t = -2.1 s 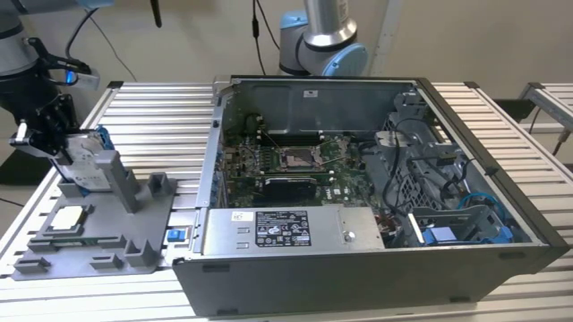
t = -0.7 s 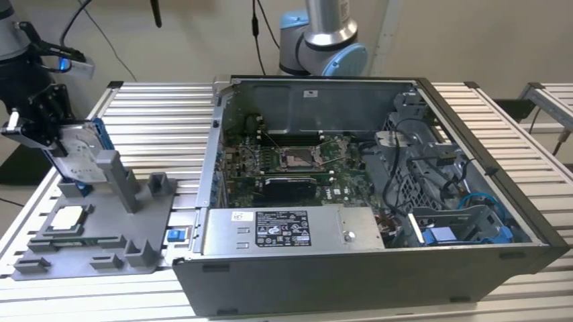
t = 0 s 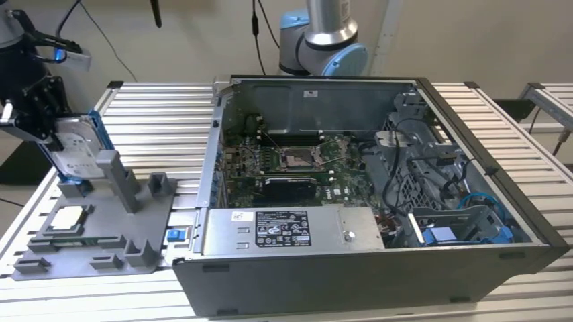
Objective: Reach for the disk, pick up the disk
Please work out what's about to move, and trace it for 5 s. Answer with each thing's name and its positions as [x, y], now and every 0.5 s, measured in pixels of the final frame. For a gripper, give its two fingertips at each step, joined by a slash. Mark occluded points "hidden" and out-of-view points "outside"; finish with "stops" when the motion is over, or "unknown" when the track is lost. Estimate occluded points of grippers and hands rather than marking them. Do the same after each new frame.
hard disk in blue caddy: [81, 149] [80, 148] [79, 145] [76, 141] [74, 137] [72, 133] [68, 129] [65, 124] [63, 120] [59, 114] [56, 108]
gripper: [62, 146]/[62, 146] [61, 145]/[61, 145] [60, 143]/[60, 143] [57, 138]/[57, 138] [54, 134]/[54, 134] [51, 129]/[51, 129] [48, 124]/[48, 124] [45, 120]/[45, 120] [42, 116]/[42, 116] [39, 111]/[39, 111] [35, 105]/[35, 105]

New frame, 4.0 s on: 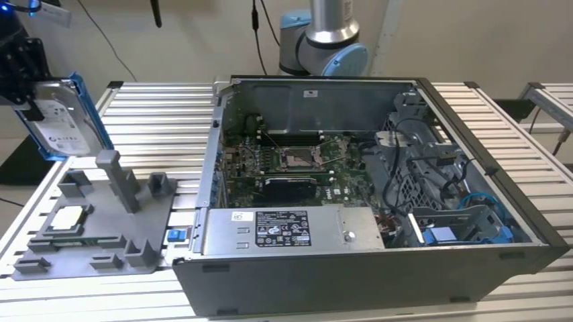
hard disk in blue caddy: [63, 120] [59, 114] [56, 108] [52, 101] [49, 95] [44, 86] [39, 77] [33, 67] [28, 57] [21, 45] [17, 39]
gripper: [42, 116]/[42, 116] [39, 111]/[39, 111] [35, 105]/[35, 105] [31, 99]/[31, 99] [26, 92]/[26, 92] [20, 83]/[20, 83] [13, 72]/[13, 72] [6, 61]/[6, 61] outside outside outside

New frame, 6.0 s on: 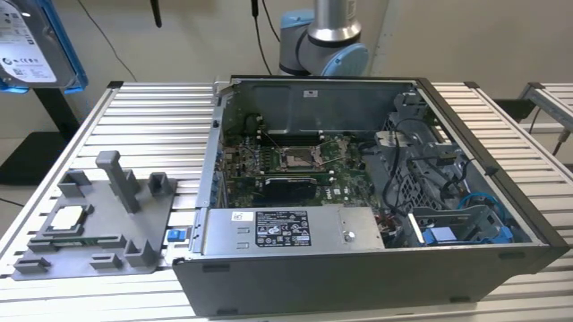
hard disk in blue caddy: [22, 38] [35, 38] [46, 38] [57, 38] [69, 38] [82, 38] [96, 38] [110, 38] [124, 38] [139, 38] [153, 38]
gripper: outside [4, 28]/[4, 28] [16, 28]/[16, 28] [30, 28]/[30, 28] [44, 28]/[44, 28] [58, 28]/[58, 28] [73, 28]/[73, 28] [89, 28]/[89, 28] [104, 29]/[104, 29] [120, 29]/[120, 29] [133, 29]/[133, 29]

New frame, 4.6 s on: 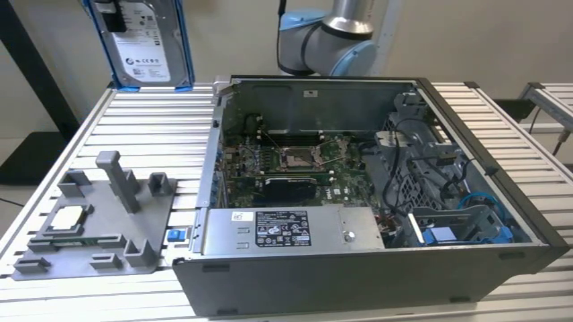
hard disk in blue caddy: [142, 38] [156, 38] [170, 38] [185, 38] [197, 38] [211, 38] [228, 38] [246, 38] [263, 38] [280, 38] [297, 38]
gripper: [122, 29]/[122, 29] [136, 29]/[136, 29] [151, 29]/[151, 29] [166, 29]/[166, 29] [180, 29]/[180, 29] [195, 29]/[195, 29] [212, 29]/[212, 29] [229, 30]/[229, 30] [246, 30]/[246, 30] [263, 31]/[263, 31] [280, 31]/[280, 31]

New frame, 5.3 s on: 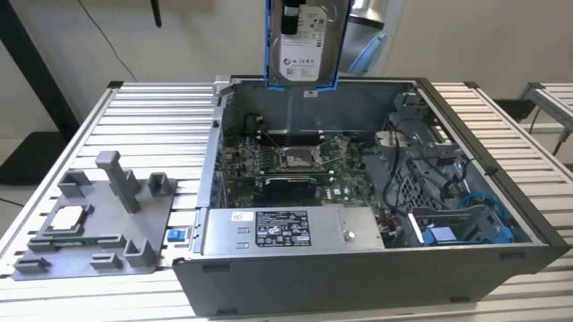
hard disk in blue caddy: [307, 38] [323, 39] [337, 39] [348, 40] [359, 40] [369, 40] [380, 40] [394, 41] [407, 41] [419, 41] [428, 41]
gripper: [290, 31]/[290, 31] [306, 32]/[306, 32] [320, 32]/[320, 32] [333, 33]/[333, 33] [344, 33]/[344, 33] [352, 34]/[352, 34] [364, 34]/[364, 34] [377, 35]/[377, 35] [392, 35]/[392, 35] [404, 35]/[404, 35] [414, 35]/[414, 35]

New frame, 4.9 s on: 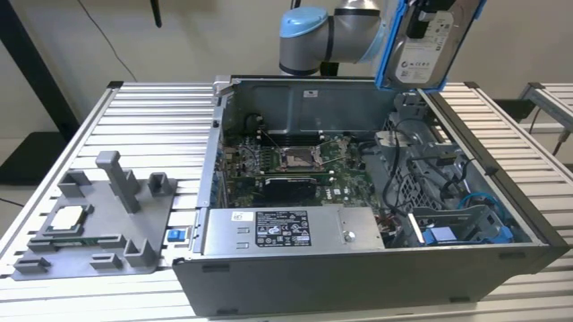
hard disk in blue caddy: [428, 41] [429, 41] [431, 42] [434, 46] [437, 49] [441, 53] [448, 59] [454, 65] [461, 72] [468, 80] [477, 89]
gripper: [413, 35]/[413, 35] [414, 35]/[414, 35] [414, 35]/[414, 35] [417, 38]/[417, 38] [420, 42]/[420, 42] [425, 47]/[425, 47] [430, 53]/[430, 53] [436, 60]/[436, 60] [442, 67]/[442, 67] [449, 74]/[449, 74] [456, 83]/[456, 83]

